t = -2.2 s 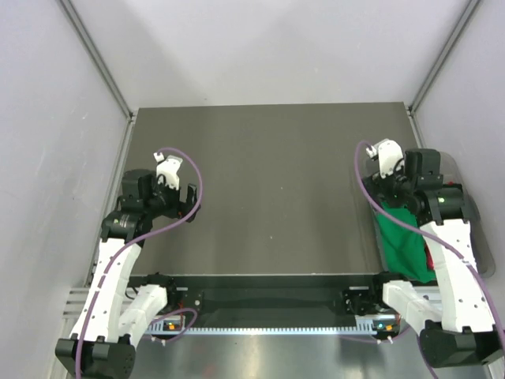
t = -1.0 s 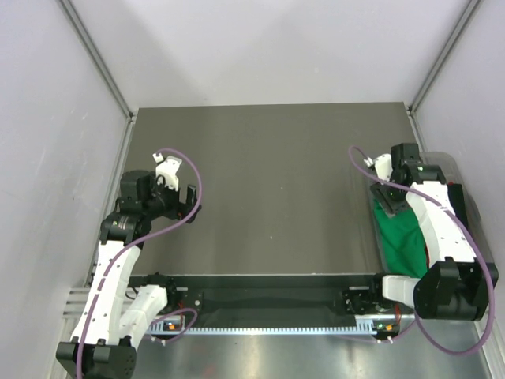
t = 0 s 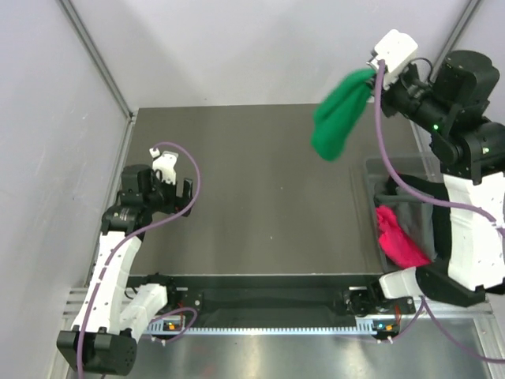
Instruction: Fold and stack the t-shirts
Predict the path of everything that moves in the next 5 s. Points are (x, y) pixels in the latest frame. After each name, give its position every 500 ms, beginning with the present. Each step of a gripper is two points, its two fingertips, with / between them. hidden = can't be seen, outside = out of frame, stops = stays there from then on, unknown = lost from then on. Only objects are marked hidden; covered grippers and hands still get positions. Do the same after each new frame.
green t-shirt: (340, 114) (285, 190) (293, 202) (296, 205) (296, 204) (296, 203) (278, 188) (251, 165) (272, 175) stops
robot's left gripper: (168, 194)/(193, 201) (156, 190)/(183, 195) (165, 191)/(190, 197) (163, 192)/(188, 198) (158, 193)/(183, 198) (154, 194)/(180, 197) (154, 193)/(180, 196) (180, 189)/(201, 195) (198, 191)/(216, 198) (205, 179)/(219, 183) (211, 175)/(218, 176)
robot's right gripper: (368, 81)/(368, 81) (301, 142)/(301, 142) (306, 169)/(312, 157) (261, 193)/(263, 183) (257, 199)/(260, 189) (264, 198)/(264, 198) (256, 152)/(256, 152) (279, 81)/(279, 81) (324, 160)/(330, 153) (301, 171)/(307, 163) (298, 175)/(303, 167)

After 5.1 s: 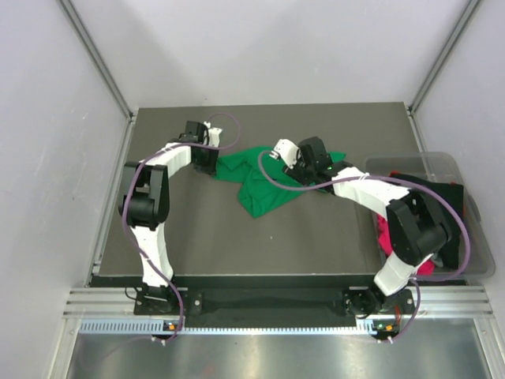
green t-shirt: (275, 175) (259, 184) (229, 198) (230, 201) (230, 201) (229, 201) (229, 201) (249, 191) (261, 196) stops
robot's left gripper: (216, 175)/(216, 175) (194, 158)/(194, 158) (173, 158)/(173, 158) (173, 186)/(173, 186) (168, 193)/(168, 193) (160, 192)/(160, 192) (160, 192)/(160, 192) (166, 192)/(166, 192) (191, 207)/(191, 207) stops
robot's right gripper: (299, 176)/(305, 167) (311, 178)/(317, 170) (310, 171)/(317, 161) (271, 214)/(273, 204) (243, 231)/(243, 222) (237, 239)/(236, 230) (238, 236)/(238, 236) (299, 158)/(299, 158) (308, 198)/(312, 190) (275, 201)/(276, 200) (281, 189)/(281, 188)

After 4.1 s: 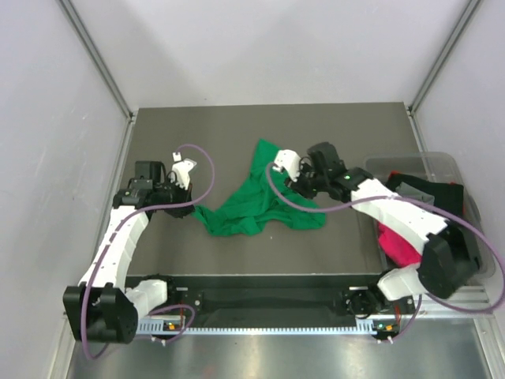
green t-shirt: (263, 199) (263, 199) (263, 199) (263, 199) (263, 199) (263, 199) (267, 194) (267, 194) (267, 194) (267, 194) (256, 182)
robot's left gripper: (195, 210)/(195, 210) (194, 210)/(194, 210) (193, 210)/(193, 210) (192, 209)/(192, 209) (192, 209)/(192, 209) (192, 209)/(192, 209) (178, 202)/(178, 202) (175, 201)/(175, 201) (176, 203)/(176, 203) (176, 202)/(176, 202) (160, 164)/(160, 164)
robot's right gripper: (294, 191)/(297, 184) (275, 203)/(276, 202) (289, 168)/(290, 167) (298, 188)/(299, 184) (295, 209)/(297, 201) (298, 208)/(301, 201) (313, 163)/(320, 156) (296, 149)/(304, 143) (292, 165)/(299, 159) (295, 164)/(295, 164) (318, 107)/(318, 107)

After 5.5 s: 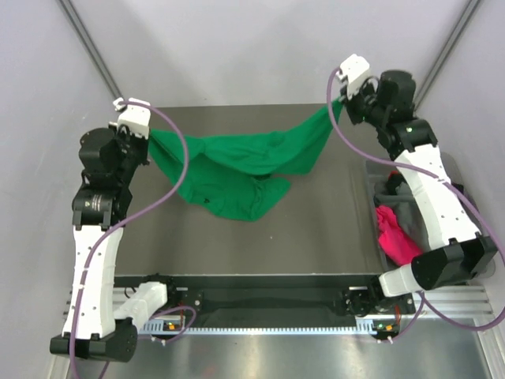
green t-shirt: (241, 165) (249, 180) (247, 182) (246, 184) (246, 184) (250, 181) (256, 177) (262, 172) (265, 185) (267, 196) (266, 196)
robot's left gripper: (142, 133)/(142, 133) (167, 164)/(167, 164) (171, 159)/(171, 159) (175, 169)/(175, 169) (175, 171)/(175, 171) (175, 171)/(175, 171) (175, 171)/(175, 171) (155, 142)/(155, 142) (165, 159)/(165, 159) (178, 168)/(178, 168) (176, 174)/(176, 174)
robot's right gripper: (344, 100)/(344, 100) (332, 130)/(332, 130) (322, 151)/(331, 144) (306, 183)/(310, 176) (297, 186)/(301, 180) (298, 187)/(301, 181) (304, 177)/(304, 177) (329, 124)/(329, 124) (321, 177)/(322, 177) (312, 185)/(314, 181) (319, 208)/(320, 198)

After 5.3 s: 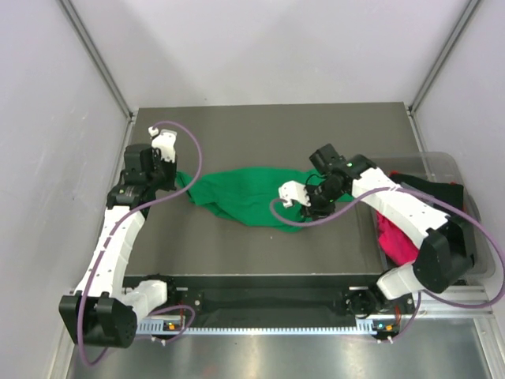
green t-shirt: (265, 196) (265, 196) (264, 195) (256, 179) (255, 155) (259, 159) (253, 175) (258, 178) (264, 181) (253, 172) (242, 170)
robot's left gripper: (176, 175)/(176, 175) (175, 178)/(175, 178) (175, 177)/(175, 177) (165, 165)/(165, 165) (116, 108)/(116, 108) (63, 95)/(63, 95) (85, 98)/(85, 98) (132, 132)/(132, 132) (141, 137)/(141, 137) (135, 94)/(135, 94) (147, 96)/(147, 96)
robot's right gripper: (314, 218)/(311, 209) (315, 217)/(312, 208) (312, 219)/(311, 215) (325, 156)/(325, 156) (387, 86)/(387, 86) (455, 100)/(455, 100) (424, 97)/(424, 97) (384, 111)/(384, 111) (383, 111)/(383, 111) (377, 79)/(377, 79) (348, 105)/(348, 105)

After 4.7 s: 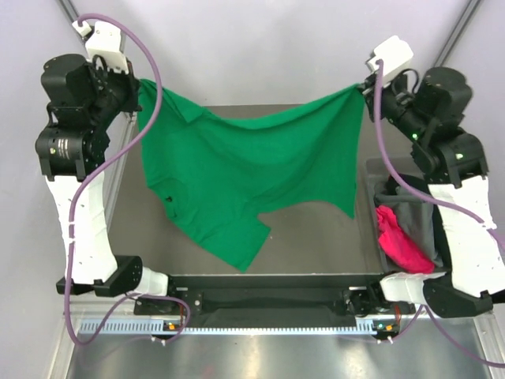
green t-shirt: (245, 166) (240, 172) (239, 160) (230, 159) (234, 188) (251, 211) (254, 205) (257, 194) stops
robot's left gripper: (138, 82)/(138, 82) (148, 101)/(148, 101) (156, 83)/(156, 83) (111, 91)/(111, 91) (58, 96)/(58, 96) (157, 121)/(157, 121) (178, 118)/(178, 118) (184, 105)/(184, 105) (190, 100)/(190, 100) (186, 126)/(186, 126) (181, 131)/(181, 131)
robot's right gripper: (361, 85)/(361, 85) (342, 114)/(342, 114) (329, 101)/(329, 101) (367, 108)/(367, 108) (393, 115)/(393, 115) (330, 130)/(330, 130) (323, 123)/(323, 123) (320, 113)/(320, 113) (322, 111)/(322, 111) (326, 127)/(326, 127) (329, 131)/(329, 131)

